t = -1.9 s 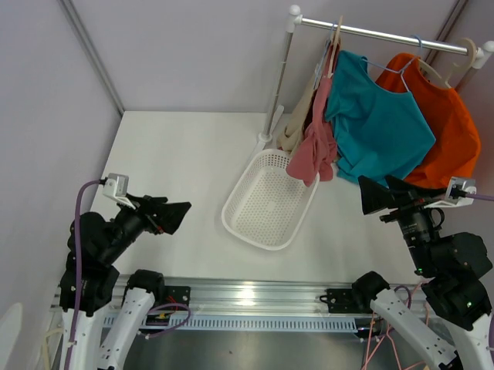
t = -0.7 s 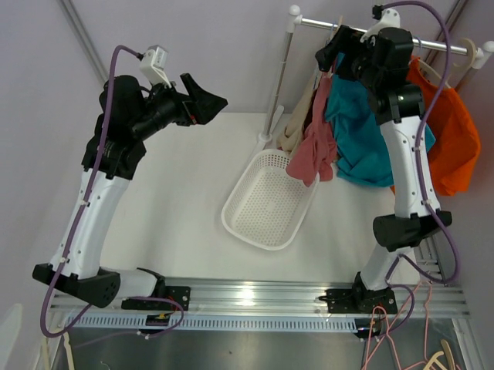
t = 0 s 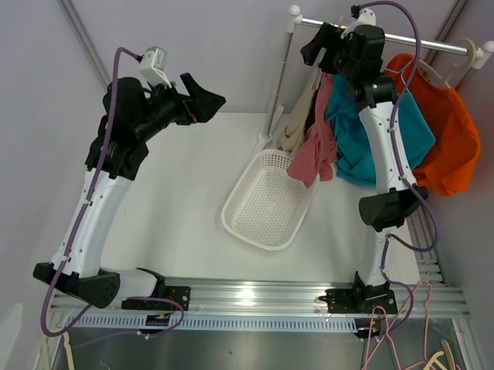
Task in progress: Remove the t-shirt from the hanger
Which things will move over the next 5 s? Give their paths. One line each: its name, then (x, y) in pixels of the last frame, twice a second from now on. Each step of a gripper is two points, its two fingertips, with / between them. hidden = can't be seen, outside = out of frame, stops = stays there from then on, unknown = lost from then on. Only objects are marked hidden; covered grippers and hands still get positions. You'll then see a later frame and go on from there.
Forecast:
beige t-shirt: (301, 116) (301, 119) (302, 121) (293, 114) (292, 135) (299, 126) (290, 130) (290, 121) (292, 113) (296, 154) (261, 162)
pink t-shirt: (316, 131) (322, 132) (331, 137) (336, 121) (337, 112) (335, 120) (329, 120) (336, 119) (339, 119) (338, 116) (338, 116)
blue wire hanger: (324, 58) (324, 58) hidden (306, 81) (310, 105) (323, 90) (312, 93) (329, 65) (332, 67) (344, 116) (335, 207)
beige plastic hanger: (333, 66) hidden hidden (345, 69) stops
white perforated basket: (270, 200) (270, 200) (270, 200) (270, 201) (270, 204) (274, 209) (274, 209) (269, 215) (267, 218) stops
robot's left gripper: (201, 100)/(224, 99) (203, 101)/(226, 99) (202, 101)/(225, 99) (205, 105)/(229, 105) (228, 152)/(251, 165) (271, 189)/(292, 216) (285, 181)/(285, 181) (272, 168)/(272, 168) (279, 168)/(279, 168) (270, 244)/(270, 244) (244, 132)/(244, 132)
robot's right gripper: (302, 51)/(326, 57) (312, 51)/(336, 56) (325, 51)/(325, 51) (303, 52)/(304, 52) (316, 108)/(316, 108) (324, 87)/(324, 87) (308, 91)/(308, 91) (343, 48)/(343, 48) (346, 35)/(346, 35) (355, 82)/(355, 82) (329, 180)/(329, 180)

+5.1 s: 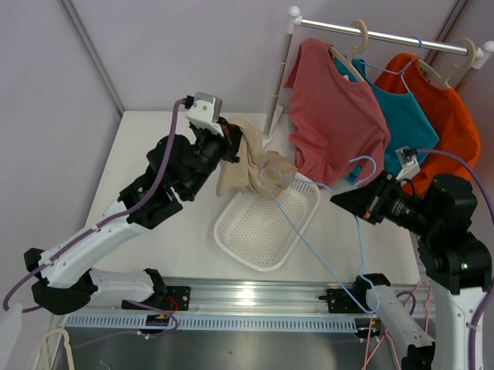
beige t-shirt: (253, 163) (252, 136) (231, 177) (249, 234) (257, 201) (275, 189) (278, 218) stops
blue wire hanger: (332, 227) (347, 220) (340, 187) (331, 142) (320, 111) (318, 93) (313, 76) (298, 78) (307, 81) stops
robot's left gripper: (245, 123)/(245, 123) (227, 13)/(227, 13) (262, 106)/(262, 106) (281, 182)/(281, 182) (269, 97)/(269, 97) (288, 166)/(288, 166) (269, 232)/(269, 232) (250, 200)/(269, 211) (234, 196)/(256, 209) (229, 196)/(251, 209) (225, 194)/(249, 207)
robot's right gripper: (333, 196)/(333, 196) (355, 195)/(356, 195) (350, 171)/(350, 171) (335, 117)/(335, 117) (324, 87)/(325, 87) (325, 73)/(325, 73) (314, 45)/(314, 45) (293, 55)/(299, 56) (321, 48)/(345, 48) (347, 57)/(369, 59) (343, 63)/(348, 63)

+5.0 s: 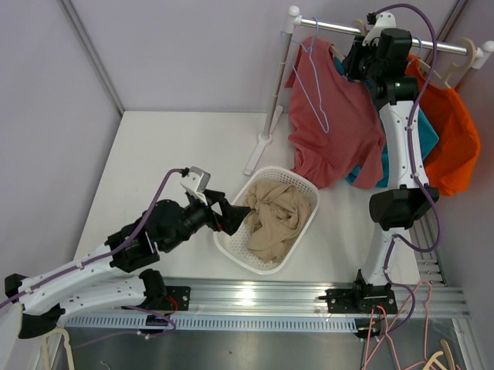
pink t-shirt: (336, 116) (327, 117) (337, 126) (339, 160) (338, 166) (345, 179) (334, 175) (336, 165) (318, 174) (319, 183) (302, 159)
beige plastic hanger: (345, 69) (343, 69) (359, 70) (377, 124) (369, 131) (387, 136) (378, 147) (372, 191) (356, 233) (351, 286) (351, 286)
robot's left gripper: (225, 194)/(249, 207) (224, 193)/(248, 207) (245, 186)/(267, 209) (298, 220)/(314, 255) (338, 213)/(338, 213) (306, 249)/(306, 249) (294, 250)/(294, 250) (310, 167)/(310, 167) (333, 75)/(333, 75) (349, 82)/(349, 82) (294, 66)/(294, 66)
robot's right gripper: (343, 63)/(348, 63) (343, 61)/(344, 61) (362, 70)/(363, 70) (374, 121)/(375, 122) (368, 126)/(369, 126) (393, 118)/(394, 119) (384, 114)/(384, 115) (376, 157)/(376, 157) (363, 209)/(364, 209) (365, 265)/(366, 265) (367, 284)/(368, 284)

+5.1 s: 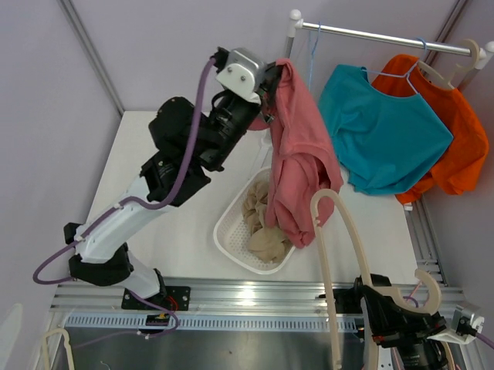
pink t-shirt: (299, 156) (263, 141) (262, 202) (269, 212) stops
beige plastic hanger: (351, 285) (367, 274) (381, 202) (397, 148) (372, 134) (358, 105) (342, 68) (324, 78) (329, 81) stops
robot's left gripper: (285, 60)/(285, 60) (267, 19)/(267, 19) (264, 177)/(264, 177) (258, 227)/(258, 227) (257, 219)/(267, 223) (228, 194)/(256, 203) (205, 193)/(234, 201) (201, 195)/(230, 203) (201, 196)/(230, 204) (204, 194)/(234, 203) (209, 191)/(238, 199)
robot's right gripper: (368, 283)/(369, 283) (382, 264)/(383, 264) (400, 180)/(401, 180) (413, 118)/(414, 118) (381, 109)/(382, 109) (360, 84)/(361, 84) (348, 42)/(349, 42) (323, 57)/(328, 58) (353, 58)/(371, 60) (388, 64)/(417, 68) (395, 75)/(422, 79)

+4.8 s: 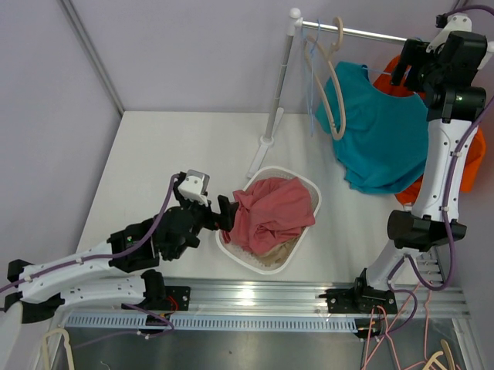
teal t-shirt: (381, 131) (381, 131) (380, 131) (371, 130) (363, 130) (349, 174) (342, 182) (343, 180) (334, 177) (323, 173) (341, 202)
blue wire hanger: (311, 80) (315, 80) (310, 80) (311, 80) (312, 80) (309, 80) (311, 80) (310, 80) (308, 80) (298, 75) (310, 73)
beige plastic hanger: (327, 81) (329, 81) (326, 81) (328, 81) (329, 81) (327, 81) (326, 81) (325, 79) (322, 78) (302, 74) (318, 72)
blue wire hanger: (399, 91) (399, 91) (398, 91) (395, 92) (391, 92) (375, 140) (366, 151) (366, 149) (364, 138) (336, 144) (346, 162)
robot's left gripper: (208, 193)/(237, 202) (208, 188)/(238, 196) (210, 187)/(240, 194) (204, 188)/(234, 195) (214, 180)/(243, 193) (275, 193)/(300, 222) (304, 207)/(327, 237) (316, 222)/(316, 222) (290, 230)/(290, 230) (327, 229)/(327, 229) (357, 263)/(357, 263)
robot's right gripper: (393, 72)/(422, 76) (392, 79)/(416, 82) (398, 69)/(399, 69) (392, 70)/(393, 70) (395, 62)/(396, 62) (393, 126)/(393, 127) (385, 128)/(385, 129) (396, 126)/(396, 127) (387, 117)/(387, 117) (355, 114)/(355, 114) (362, 117)/(362, 118)

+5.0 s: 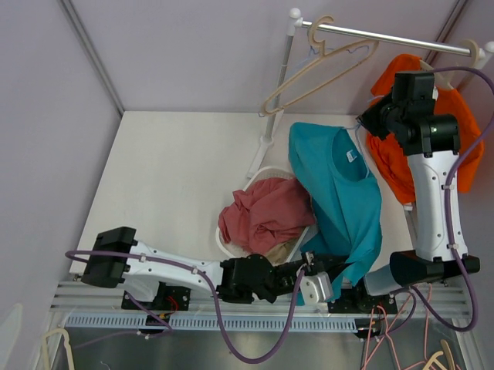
teal t-shirt: (341, 202) (346, 195) (346, 202) (338, 219) (333, 229) (330, 230) (335, 220) (342, 212) (343, 214) (335, 222) (328, 207)
blue wire hanger: (345, 162) (358, 159) (368, 173) (374, 189) (375, 191) (374, 178) (377, 162) (378, 153) (387, 156) (400, 171) (408, 181)
robot's left gripper: (358, 259)/(358, 259) (341, 292)/(341, 292) (321, 247)/(321, 247) (312, 220)/(312, 220) (298, 201)/(308, 216) (288, 192)/(305, 225) (315, 203)/(329, 239) (336, 218)/(336, 218) (347, 272)/(347, 272) (332, 204)/(332, 204) (330, 177)/(330, 177)
robot's right gripper: (361, 118)/(361, 119) (388, 123)/(389, 124) (383, 138)/(384, 138) (403, 153)/(404, 154) (405, 155)/(405, 155) (409, 136)/(410, 136) (409, 117)/(410, 118) (414, 109)/(414, 109) (407, 120)/(408, 120) (410, 122)/(411, 123) (441, 138)/(442, 138)

